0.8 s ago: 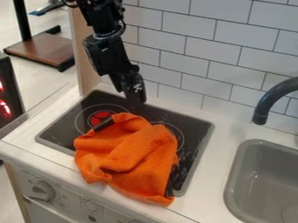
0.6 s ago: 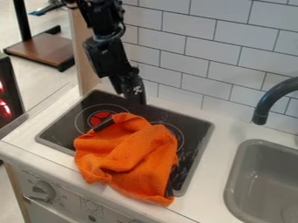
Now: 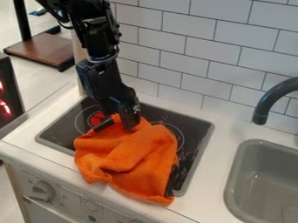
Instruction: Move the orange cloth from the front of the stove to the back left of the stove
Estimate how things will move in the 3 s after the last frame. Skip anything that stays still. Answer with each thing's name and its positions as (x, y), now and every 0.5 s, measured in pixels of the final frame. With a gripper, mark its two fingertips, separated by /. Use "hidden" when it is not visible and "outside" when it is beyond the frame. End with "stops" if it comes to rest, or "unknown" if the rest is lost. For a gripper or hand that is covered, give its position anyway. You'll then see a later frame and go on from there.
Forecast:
orange cloth: (129, 157) (129, 158) (128, 159) (131, 143) (123, 120) (105, 117) (95, 115)
black robot gripper: (107, 116)/(129, 129) (114, 140)/(139, 158) (122, 156)/(147, 172) (128, 140)/(153, 153) (121, 119)/(145, 128) (103, 115)/(127, 124) (92, 113)/(116, 121)

